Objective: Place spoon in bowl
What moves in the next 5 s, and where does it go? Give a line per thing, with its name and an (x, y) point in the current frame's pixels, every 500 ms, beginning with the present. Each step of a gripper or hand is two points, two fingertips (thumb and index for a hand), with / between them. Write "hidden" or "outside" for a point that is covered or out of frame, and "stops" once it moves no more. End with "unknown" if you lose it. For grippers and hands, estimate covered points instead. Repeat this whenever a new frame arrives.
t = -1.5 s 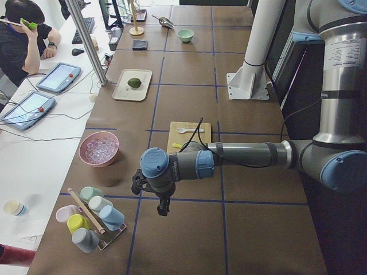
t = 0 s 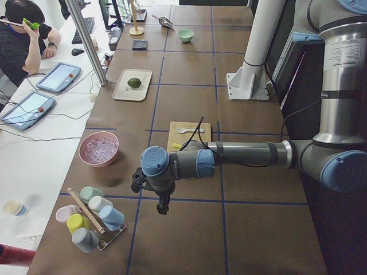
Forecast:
green bowl: (185, 36) (185, 36) (185, 36) (185, 36) (185, 36) (185, 36) (184, 34) (184, 38) (187, 55) (189, 71) (189, 75)
hand on the left: (24, 22)/(30, 23) (25, 22)/(31, 23) (26, 22)/(32, 23) (27, 22)/(33, 23) (30, 22)/(36, 24) (33, 23)/(39, 25) (33, 23)/(39, 26) (32, 23)/(38, 25) stops
robot's left gripper: (167, 209)/(171, 188) (165, 205)/(170, 184) stops
robot's right gripper: (184, 1)/outside (181, 2)/outside (181, 14)/(181, 11) (185, 28)/(186, 24) (187, 33)/(188, 29) (187, 34)/(187, 32) (187, 33)/(187, 33) (184, 35)/(184, 35) (185, 48)/(185, 48) (191, 69)/(191, 69) (190, 76)/(190, 76)

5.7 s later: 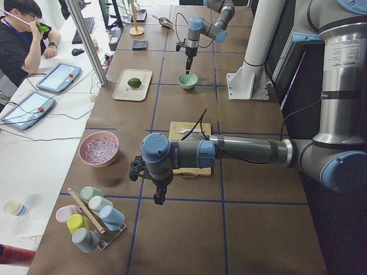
hand on the left: (31, 22)/(37, 23) (31, 22)/(36, 23) (27, 22)/(33, 22) (22, 20)/(27, 21) (23, 21)/(30, 21) (26, 22)/(33, 22) stops
robot's left gripper: (162, 199)/(168, 178) (161, 165)/(165, 146) (171, 137)/(172, 121) (181, 130)/(179, 116) (189, 130)/(187, 118) (189, 134)/(187, 122) (189, 135)/(188, 124) (190, 136)/(188, 124) (190, 137)/(188, 126) (191, 136)/(189, 126) (190, 133)/(190, 130)
robot's right gripper: (188, 75)/(190, 71) (185, 67)/(187, 61) (178, 53)/(179, 47) (174, 38)/(174, 32) (174, 29)/(173, 23) stops

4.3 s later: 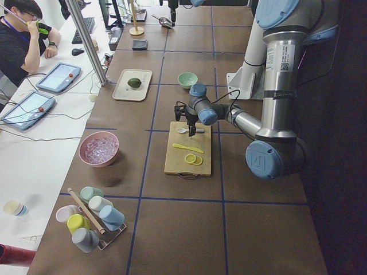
white spoon: (189, 131) (191, 126) (192, 121) (192, 110) (190, 92) (188, 75) (189, 73) (191, 78) stops
hand on the right: (45, 53)/(44, 58) (45, 53)/(44, 58) (45, 53)/(44, 58) (43, 52)/(43, 58) (40, 51)/(40, 57) (37, 51)/(37, 56) stops
robot's left gripper: (191, 137)/(189, 125) (190, 134)/(189, 129) (192, 129)/(192, 127) (193, 107)/(193, 105) (190, 82)/(189, 81) (189, 72)/(189, 70) (190, 74)/(189, 73) (192, 76)/(192, 75) (194, 79)/(192, 71) (192, 83)/(191, 74) (176, 103)/(178, 91)
robot's right gripper: (175, 28)/(173, 23) (175, 28)/(173, 22) (175, 28)/(173, 22) (174, 27)/(173, 22) (175, 26)/(174, 21) (175, 26)/(174, 21) (175, 26)/(174, 21) (175, 26)/(174, 21) (174, 26)/(174, 20) (175, 22)/(175, 17) (179, 12)/(177, 7)

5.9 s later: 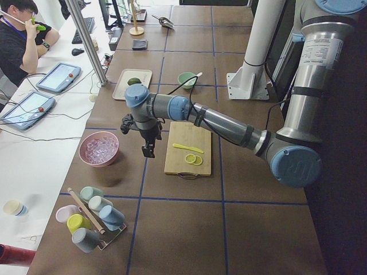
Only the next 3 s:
robot's left gripper: (153, 157)/(160, 141) (147, 195)/(154, 174) (157, 207)/(162, 186) (163, 207)/(167, 186) stops

